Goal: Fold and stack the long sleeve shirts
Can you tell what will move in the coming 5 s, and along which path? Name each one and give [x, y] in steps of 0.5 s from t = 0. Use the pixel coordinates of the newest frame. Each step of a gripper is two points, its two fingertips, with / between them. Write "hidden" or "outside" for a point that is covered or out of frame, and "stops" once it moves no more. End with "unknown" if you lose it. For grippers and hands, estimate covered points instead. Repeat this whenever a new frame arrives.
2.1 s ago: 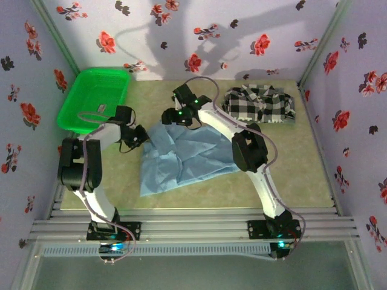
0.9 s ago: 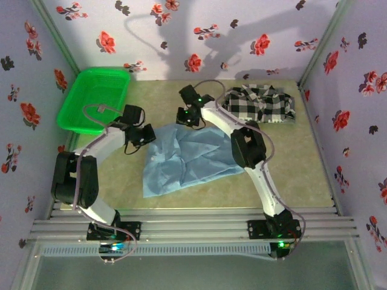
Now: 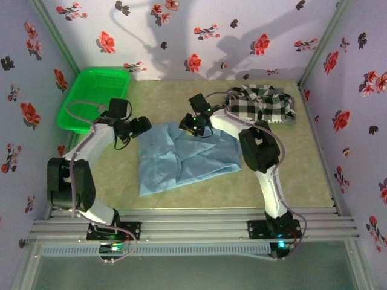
robot's left gripper: [134, 136]/[148, 127] [131, 151]/[145, 141] [130, 157]/[143, 145] [132, 154]/[144, 142] [133, 153]/[145, 141] [134, 155]/[146, 143] [134, 154]/[146, 141] [124, 155]/[138, 141] [131, 167]/[143, 153] [132, 169]/[145, 155] [135, 167]/[146, 156]
robot's right gripper: [181, 129]/[187, 132] [176, 132]/[180, 134] [181, 136]/[182, 137] [178, 131]/[185, 135] [180, 131]/[182, 132] [183, 136]/[184, 137] [183, 140]/[188, 143] [165, 130]/[172, 133] [161, 142]/[164, 142] [173, 142]/[176, 143] [174, 142]/[176, 143]

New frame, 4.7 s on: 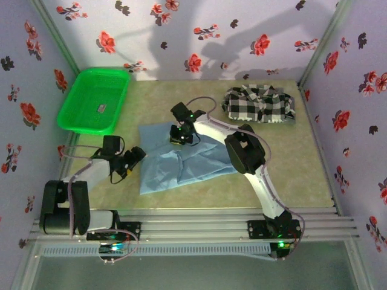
light blue long sleeve shirt: [185, 155] [186, 155] [183, 159] [178, 164] [163, 170] [180, 171] [191, 177] [188, 175] [177, 181] [176, 184] [175, 180]
robot's left gripper: [133, 169]/[145, 156] [150, 162]/[161, 153] [150, 160]/[154, 158] [137, 151]/[139, 151] [136, 142]/[137, 142] [175, 153]/[176, 154] [193, 168]/[194, 169] [168, 154]/[169, 154] [143, 158]/[144, 158] [140, 159]/[141, 159] [138, 159]/[139, 159]
robot's right gripper: [174, 142]/[176, 143] [174, 142]/[176, 142] [174, 142]/[176, 143] [173, 150]/[178, 152] [202, 145]/[212, 148] [222, 158]/[231, 162] [229, 161]/[238, 166] [213, 167]/[221, 172] [212, 179]/[225, 184] [219, 189]/[234, 195] [225, 191]/[228, 192]

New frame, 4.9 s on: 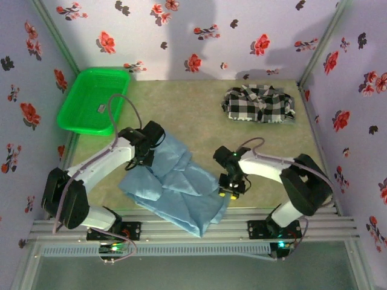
light blue long sleeve shirt: [174, 183] [179, 166] [180, 164] [180, 161] [180, 158] [176, 163] [175, 162] [175, 161] [175, 159] [177, 155] [177, 155]
robot's left gripper: [139, 159]/[140, 159] [138, 158]/[139, 158] [140, 158]/[141, 158] [138, 173]/[139, 173] [152, 189]/[159, 186] [147, 170]/[167, 159] [121, 166]/[140, 158] [134, 160]/[146, 158] [142, 149]/[142, 149] [147, 137]/[147, 137] [134, 128]/[153, 122]
robot's right gripper: [223, 195]/[230, 197] [214, 139]/[217, 140] [217, 135]/[230, 139] [215, 177]/[227, 181] [215, 131]/[223, 133] [213, 124]/[229, 127] [194, 178]/[211, 182] [189, 179]/[198, 182] [190, 171]/[192, 172] [203, 159]/[204, 159] [204, 155]/[217, 157]

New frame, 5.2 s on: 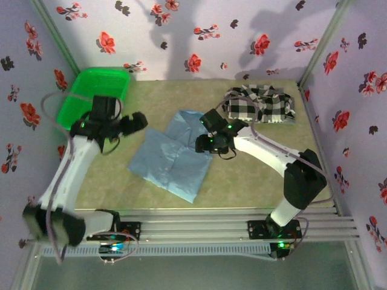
light blue long sleeve shirt: [177, 155] [177, 155] [177, 156] [178, 156] [180, 157] [183, 159] [186, 162] [190, 163] [196, 161] [201, 160] [206, 158]
robot's left gripper: [124, 132]/[144, 122] [151, 188]/[159, 178] [161, 187]/[169, 176] [160, 191]/[169, 177] [162, 185]/[166, 176] [151, 167]/[152, 166] [152, 156]/[153, 156] [164, 149]/[165, 149] [191, 141]/[192, 142] [205, 146]/[206, 147] [216, 148]/[217, 149]
robot's right gripper: [200, 149]/[215, 149] [176, 149]/[181, 149] [182, 150]/[185, 150] [183, 150]/[185, 150] [183, 151]/[185, 151] [183, 160]/[186, 160] [174, 163]/[178, 166] [206, 138]/[214, 145] [228, 153]/[235, 157] stops

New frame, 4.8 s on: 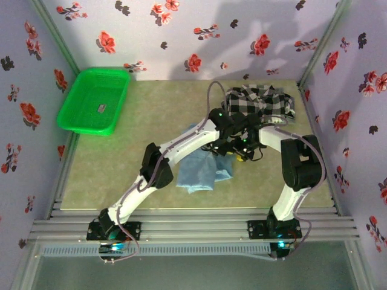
light blue long sleeve shirt: [204, 159] [209, 156] [211, 155] [213, 154] [221, 152] [230, 150] [249, 141] [222, 155] [213, 159] stops
robot's left gripper: [212, 151]/[213, 152] [221, 145]/[223, 145] [219, 132]/[240, 132] [184, 120]/[205, 114] [182, 154]/[200, 149] [179, 154]/[196, 148] [138, 118]/[156, 109] [131, 157]/[149, 148] [162, 174]/[177, 164] [178, 159]/[185, 153] [178, 157]/[181, 153]
robot's right gripper: [228, 153]/[235, 158] [228, 153]/[235, 158] [247, 148]/[261, 158] [228, 149]/[245, 152] [222, 147]/[236, 148] [227, 148]/[228, 148] [250, 124]/[252, 123] [193, 158]/[203, 154] [216, 135]/[229, 137] [198, 156]/[210, 154] [199, 161]/[202, 160]

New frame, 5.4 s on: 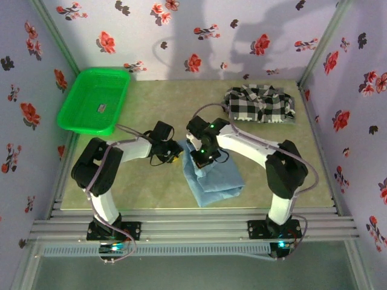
light blue long sleeve shirt: [212, 169] [204, 177] [197, 180] [195, 180] [196, 176] [198, 161] [198, 157] [198, 157] [198, 157] [199, 157] [195, 155]
robot's left gripper: [178, 157]/[181, 153] [178, 157]/[181, 153] [177, 156]/[181, 151] [151, 127]/[162, 113] [175, 194]/[181, 191] [172, 171]/[177, 169] [155, 145]/[169, 145] [168, 180]/[182, 170] [168, 182]/[180, 170] [161, 172]/[173, 161] [152, 162]/[167, 151]
robot's right gripper: [200, 166]/[200, 166] [190, 179]/[191, 178] [176, 174]/[182, 174] [193, 152]/[206, 154] [197, 172]/[201, 173] [204, 168]/[209, 169] [212, 128]/[228, 124] [210, 128]/[225, 124] [208, 134]/[223, 128] [208, 140]/[223, 135] [212, 144]/[213, 144]

